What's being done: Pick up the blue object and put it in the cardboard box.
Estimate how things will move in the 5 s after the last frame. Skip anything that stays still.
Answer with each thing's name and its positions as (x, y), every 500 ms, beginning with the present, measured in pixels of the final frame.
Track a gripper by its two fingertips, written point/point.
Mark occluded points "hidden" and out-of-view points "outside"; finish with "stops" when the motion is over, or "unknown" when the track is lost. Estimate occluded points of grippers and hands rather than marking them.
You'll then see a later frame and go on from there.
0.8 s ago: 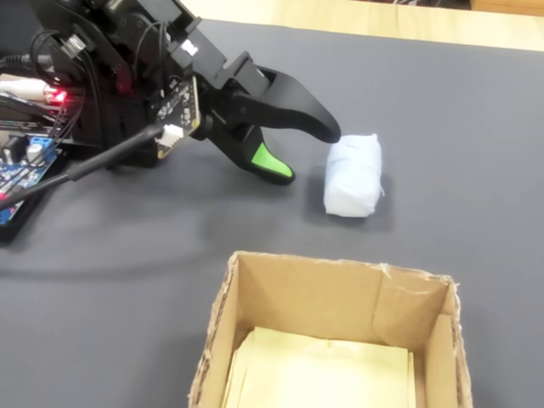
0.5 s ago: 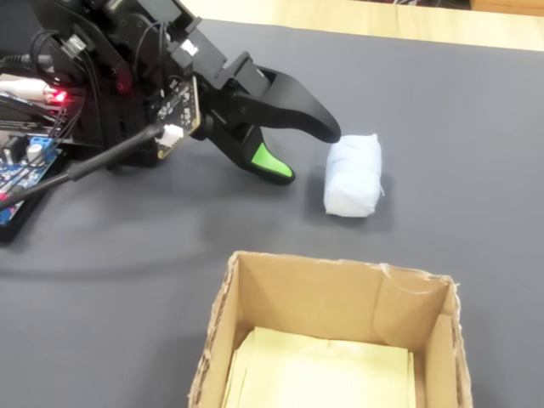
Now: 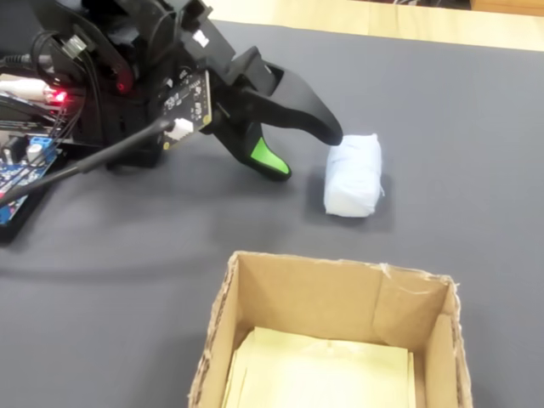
light blue yarn-wrapped block: (353, 175) (352, 175) (350, 175) (343, 179) (337, 177) (336, 166) (344, 262) (352, 358) (344, 384) (328, 367) (328, 367)
gripper: (329, 152)/(292, 171) (335, 147)/(292, 157) (371, 162)/(324, 167) (364, 180)/(336, 183) (363, 170)/(338, 184) (387, 119)/(369, 142) (400, 198)/(385, 214) (358, 271)/(345, 274) (415, 197)/(385, 221) (414, 102)/(379, 137) (364, 122)/(332, 149)

